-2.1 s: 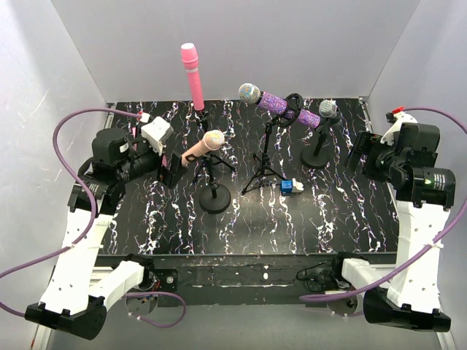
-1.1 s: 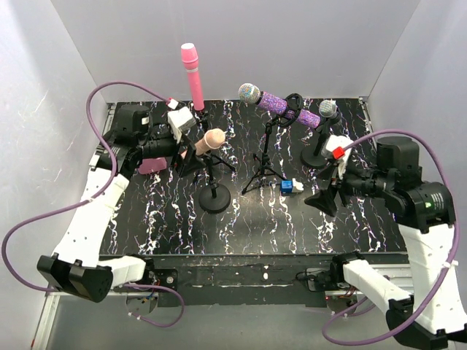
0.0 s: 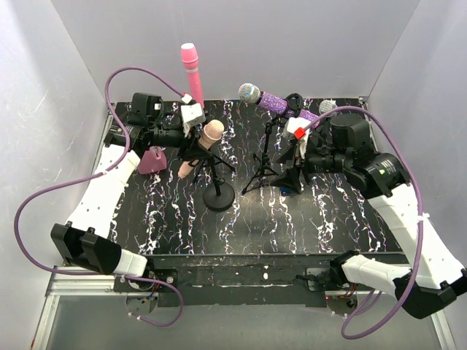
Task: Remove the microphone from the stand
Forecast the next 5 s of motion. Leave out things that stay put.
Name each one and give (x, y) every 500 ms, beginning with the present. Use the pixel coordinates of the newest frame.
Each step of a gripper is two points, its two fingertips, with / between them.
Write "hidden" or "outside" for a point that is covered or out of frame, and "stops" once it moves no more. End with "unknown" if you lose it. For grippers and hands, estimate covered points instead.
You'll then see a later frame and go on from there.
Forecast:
peach microphone: (202, 148) (209, 162) (209, 173) (207, 175) (207, 173) (193, 149) (153, 173) (131, 213) (129, 225) stops
black round-base stand: (216, 182) (218, 190) (218, 202) (217, 203) (219, 207) (220, 202) (224, 198) (230, 198) stops
robot's left gripper: (209, 147)/(211, 154) (222, 165)/(223, 174) (217, 173)/(217, 183) (216, 175)/(216, 185) (213, 172)/(215, 182) (205, 155)/(208, 165) (153, 143)/(161, 152) (126, 206)/(135, 210) (122, 216)/(131, 219) (118, 220)/(133, 223) (120, 208)/(146, 216)
robot's right gripper: (269, 182)/(274, 162) (239, 181)/(242, 161) (225, 196)/(224, 175) (211, 192)/(210, 180) (210, 187)/(210, 184) (217, 180)/(217, 176) (225, 175)/(225, 172) (228, 177)/(228, 174) (230, 186)/(232, 168) (231, 187)/(234, 167) (233, 187)/(237, 168)

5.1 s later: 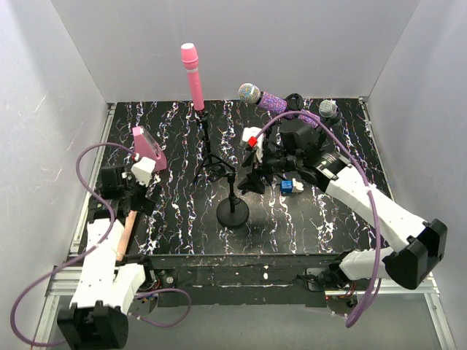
peach microphone: (128, 228) (144, 227) (154, 228) (159, 229) stops
black round-base stand: (231, 198) (231, 198) (231, 198) (230, 199) (220, 203) (214, 203) (211, 203) (210, 205) (207, 206) (203, 206) (200, 201)
robot's left gripper: (127, 192)/(152, 203) (190, 162)/(198, 187) (222, 168)/(221, 193) (223, 171)/(225, 179) (208, 172)/(213, 180) (201, 169)/(208, 176) (198, 174)/(204, 181) (196, 173)/(203, 179) (195, 172)/(201, 178) (191, 172)/(198, 178) (182, 169)/(190, 174)
robot's right gripper: (237, 186)/(241, 166) (250, 201)/(256, 183) (253, 208)/(259, 190) (244, 210)/(250, 198) (233, 207)/(238, 202) (222, 204)/(228, 201) (217, 200)/(221, 200) (216, 200)/(217, 200) (213, 201)/(215, 201) (210, 201)/(210, 201) (206, 193)/(206, 193)

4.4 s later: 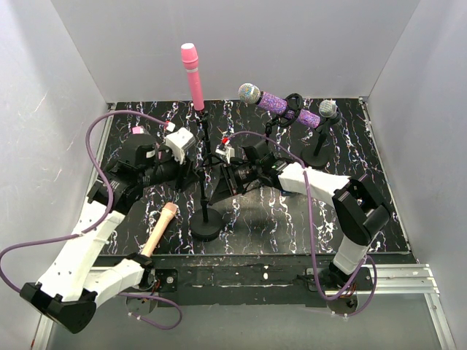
black round-base stand: (204, 207) (201, 202) (198, 197) (199, 197) (203, 205) (204, 208) (203, 209) (201, 209) (200, 207) stops
robot's left gripper: (192, 171)/(199, 177) (186, 170)/(193, 175) (178, 171)/(185, 175) (180, 172)/(188, 177) (183, 184)/(189, 192) (185, 187)/(191, 195) (184, 188)/(189, 197) (183, 188)/(189, 196) (182, 185)/(188, 193) stops
robot's right gripper: (210, 201)/(211, 201) (208, 197)/(208, 197) (201, 185)/(201, 185) (215, 186)/(216, 162) (222, 211)/(228, 194) (216, 214)/(221, 208) (205, 206)/(211, 205) (206, 205)/(207, 205) (208, 202)/(209, 201) (207, 200)/(207, 184) (219, 191)/(223, 176)

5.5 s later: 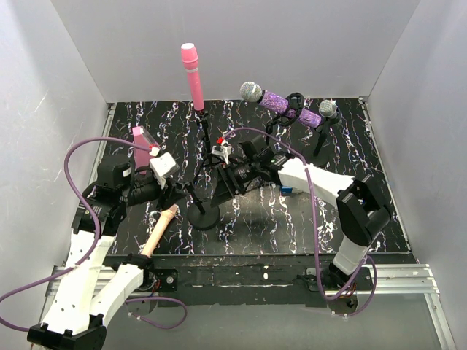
black round-base stand: (200, 206) (199, 208) (199, 209) (199, 206) (200, 201) (197, 202) (196, 203) (196, 203) (196, 203) (184, 190) (177, 180)
robot's left gripper: (181, 185)/(186, 193) (180, 188)/(185, 197) (180, 189)/(185, 197) (180, 187)/(185, 195) (178, 183)/(184, 191) (179, 179)/(185, 186) (182, 179)/(188, 186) (184, 182)/(189, 189) (186, 191)/(190, 198) (169, 180)/(176, 185) (159, 167)/(167, 172)
robot's right gripper: (210, 204)/(215, 201) (204, 204)/(209, 203) (202, 204)/(205, 203) (202, 203)/(204, 201) (201, 195)/(202, 188) (199, 199)/(197, 189) (217, 194)/(221, 175) (255, 206)/(262, 179) (264, 210)/(271, 184) (266, 206)/(275, 181) (270, 202)/(281, 177)

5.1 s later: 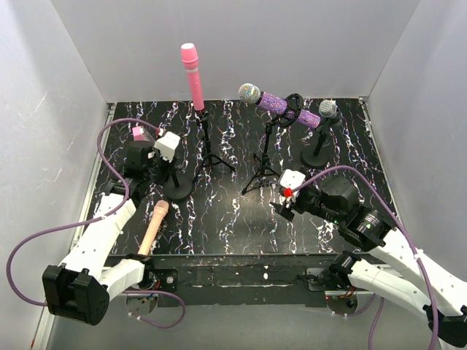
pink microphone: (193, 77) (193, 77) (193, 77) (193, 77) (193, 77) (191, 75) (194, 79) (195, 96) (198, 119) (196, 123) (194, 128)
black tripod stand: (209, 150) (209, 150) (209, 150) (209, 150) (209, 150) (208, 149) (210, 151) (213, 165) (215, 181) (214, 191) (213, 200)
robot's left gripper: (158, 166)/(167, 171) (161, 142)/(186, 155) (156, 139)/(182, 150) (142, 140)/(170, 149) (144, 141)/(171, 150) (145, 142)/(172, 151) (146, 143)/(172, 152) (148, 147)/(174, 157) (162, 140)/(184, 149) (192, 131)/(206, 142) (201, 134)/(205, 140)
robot's right gripper: (270, 201)/(282, 177) (259, 191)/(269, 168) (203, 159)/(216, 142) (196, 122)/(212, 112) (196, 126)/(209, 118) (197, 122)/(207, 117) (198, 124)/(206, 119) (199, 148)/(208, 141) (204, 167)/(213, 159) (200, 172)/(209, 164) (203, 192)/(217, 172)

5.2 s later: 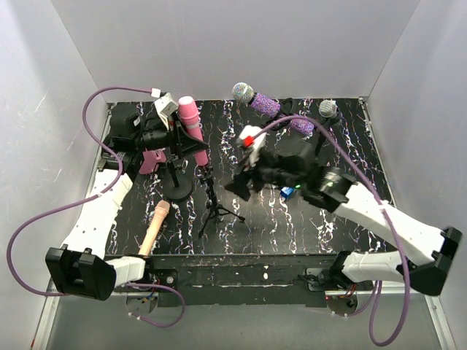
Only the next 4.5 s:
pink microphone: (193, 130) (194, 136) (194, 142) (194, 144) (194, 144) (194, 143) stops
robot's left gripper: (206, 139)/(209, 144) (210, 147)/(210, 154) (207, 152)/(208, 161) (207, 152)/(208, 161) (207, 153)/(208, 162) (206, 154)/(207, 163) (205, 149)/(207, 157) stops
robot's right gripper: (224, 186)/(236, 166) (228, 197)/(229, 182) (211, 188)/(211, 176) (207, 186)/(208, 176) (206, 181)/(206, 181) (207, 184)/(207, 184) (205, 182)/(206, 177) (225, 174)/(230, 148) (220, 194)/(220, 179) (209, 186)/(210, 177)

